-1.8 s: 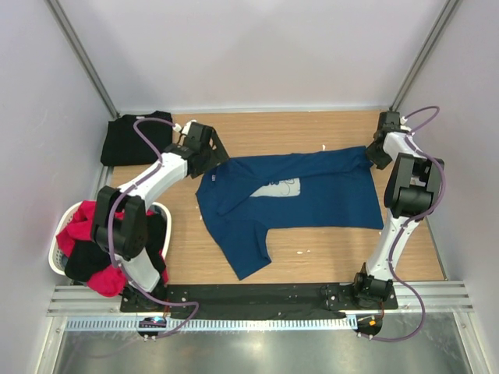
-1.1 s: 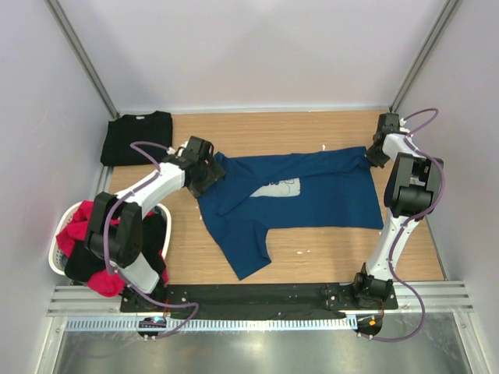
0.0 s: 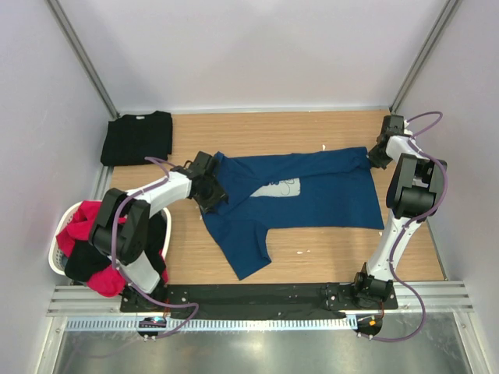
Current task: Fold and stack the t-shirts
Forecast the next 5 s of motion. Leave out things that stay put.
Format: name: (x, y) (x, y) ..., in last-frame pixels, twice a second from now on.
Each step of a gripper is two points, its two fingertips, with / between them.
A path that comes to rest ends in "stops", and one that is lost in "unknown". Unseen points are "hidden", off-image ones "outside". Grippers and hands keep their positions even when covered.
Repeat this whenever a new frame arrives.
blue Mickey Mouse t-shirt: (285, 200) (285, 200) (285, 195) (292, 164) (270, 138) (269, 138) (267, 156) (289, 202) (285, 201) (289, 193) (290, 192)
robot's left gripper: (217, 210)/(226, 202) (221, 206)/(221, 206) (210, 128)/(210, 128) (207, 80)/(207, 80) (191, 58)/(191, 58) (125, 65)/(125, 65) (49, 20)/(50, 20) (193, 79)/(193, 79) (227, 108)/(227, 108) (229, 104)/(229, 104) (225, 119)/(225, 119)
robot's right gripper: (373, 165)/(374, 165) (375, 161)/(375, 161) (378, 128)/(378, 128) (383, 81)/(383, 81) (396, 80)/(396, 80) (456, 74)/(456, 74) outside (417, 126)/(417, 126) (380, 148)/(380, 148) (380, 126)/(380, 126) (378, 138)/(378, 138)

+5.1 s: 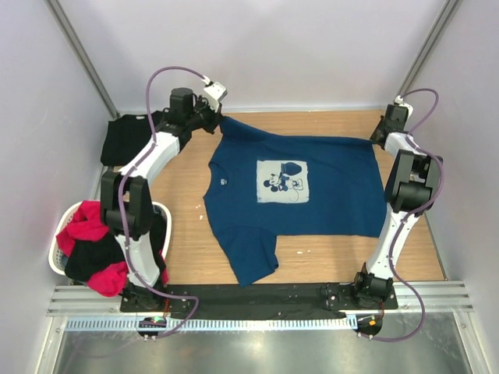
blue Mickey Mouse t-shirt: (290, 192) (291, 199) (291, 204) stops
robot's left gripper: (224, 118)/(224, 118) (222, 148)/(222, 148) (219, 153)/(219, 153) (220, 168)/(220, 168) (220, 172)/(220, 172) (228, 183)/(228, 183) (233, 193)/(233, 193) (229, 198)/(235, 204) (213, 164)/(236, 173) (206, 161)/(226, 156) (207, 165)/(217, 158)
robot's right gripper: (378, 140)/(378, 140) (383, 148)/(384, 148) (391, 147)/(391, 147) (385, 164)/(385, 164) (382, 174)/(382, 174) (382, 177)/(382, 177) (382, 177)/(382, 177) (380, 176)/(386, 179) (377, 143)/(402, 154) (276, 144)/(300, 147) (238, 173)/(258, 170)

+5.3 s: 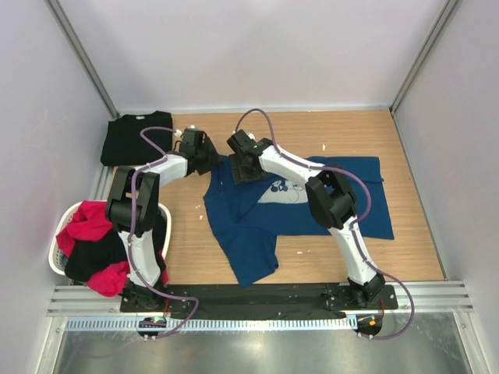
blue Mickey Mouse t-shirt: (292, 207) (295, 208) (296, 208) (296, 209) (296, 210) (296, 210) (295, 207) (290, 196) (285, 185) (280, 179) (280, 179)
robot's left gripper: (213, 168)/(223, 161) (215, 169)/(225, 163) (219, 166)/(229, 160) (226, 167)/(236, 162) (232, 170)/(243, 166) (241, 174)/(252, 171) (240, 173)/(249, 169) (227, 166)/(235, 160) (221, 152)/(228, 147) (215, 143)/(223, 137) (207, 141)/(224, 129)
robot's right gripper: (240, 184)/(257, 180) (248, 188)/(259, 184) (262, 189)/(268, 187) (275, 201)/(279, 200) (286, 219)/(296, 217) (319, 172)/(330, 176) (346, 164)/(356, 169) (354, 164)/(364, 169) (343, 142)/(354, 146) (337, 139)/(349, 144) (351, 122)/(369, 132)

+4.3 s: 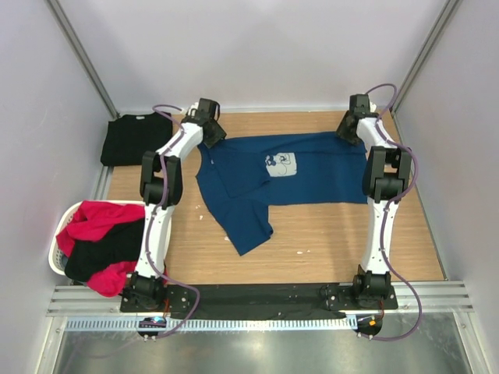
blue Mickey Mouse t-shirt: (280, 179) (280, 179) (280, 178) (280, 178) (280, 178) (280, 178) (280, 178) (280, 177) (280, 177) (280, 175) (282, 167)
robot's left gripper: (216, 144)/(222, 138) (210, 131)/(225, 121) (218, 213)/(235, 201) (228, 250)/(241, 238) (232, 253)/(242, 243) (236, 255)/(243, 248) (235, 249)/(236, 248) (233, 241)/(233, 241) (226, 240)/(227, 240) (224, 234)/(224, 234) (230, 187)/(230, 187)
robot's right gripper: (339, 139)/(350, 144) (341, 121)/(358, 128) (360, 176)/(376, 188) (357, 184)/(370, 198) (357, 181)/(370, 196) (358, 182)/(370, 196) (358, 192)/(369, 204) (366, 198)/(376, 209) (371, 197)/(377, 203) (377, 200)/(377, 200) (380, 176)/(380, 176)

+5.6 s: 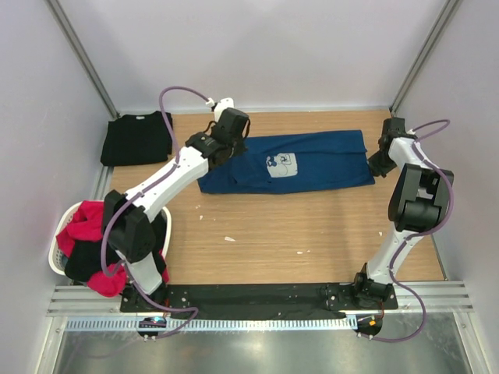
robot's left gripper: (238, 145)/(239, 145) (233, 136)/(233, 136) (227, 133)/(227, 133) (226, 126)/(226, 126) (229, 129)/(229, 129) (229, 129)/(233, 128) (210, 125)/(234, 115) (209, 178)/(225, 167) (214, 178)/(221, 173) stops
robot's right gripper: (373, 175)/(373, 175) (373, 169)/(373, 169) (373, 166)/(373, 166) (372, 165)/(372, 165) (370, 163)/(370, 163) (369, 161)/(370, 163) (365, 137)/(381, 152) (246, 139)/(268, 134) (236, 161)/(252, 154) (228, 159)/(242, 152) (239, 160)/(241, 159)

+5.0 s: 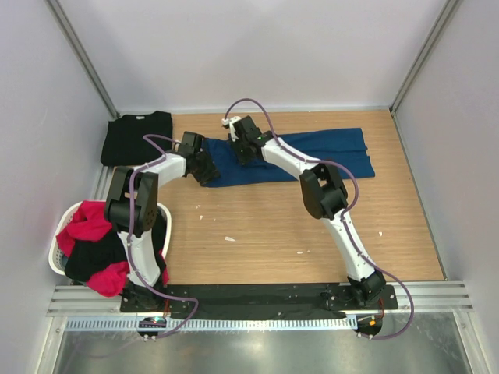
robot's left gripper: (213, 180)/(219, 176) (213, 180)/(218, 176) (213, 180)/(218, 176) (213, 180)/(218, 176) (213, 178)/(219, 175) (213, 178)/(218, 174) (211, 175)/(219, 169) (218, 136)/(231, 125) (237, 145)/(248, 134) (237, 137)/(246, 128) (240, 138)/(246, 131)
robot's right gripper: (239, 160)/(241, 159) (256, 141)/(256, 141) (264, 138)/(265, 138) (263, 149)/(264, 149) (256, 145)/(257, 145) (258, 158)/(259, 158) (250, 164)/(263, 155) (277, 123)/(296, 123) (269, 139)/(284, 140) (256, 147)/(270, 146) (257, 144)/(271, 143)

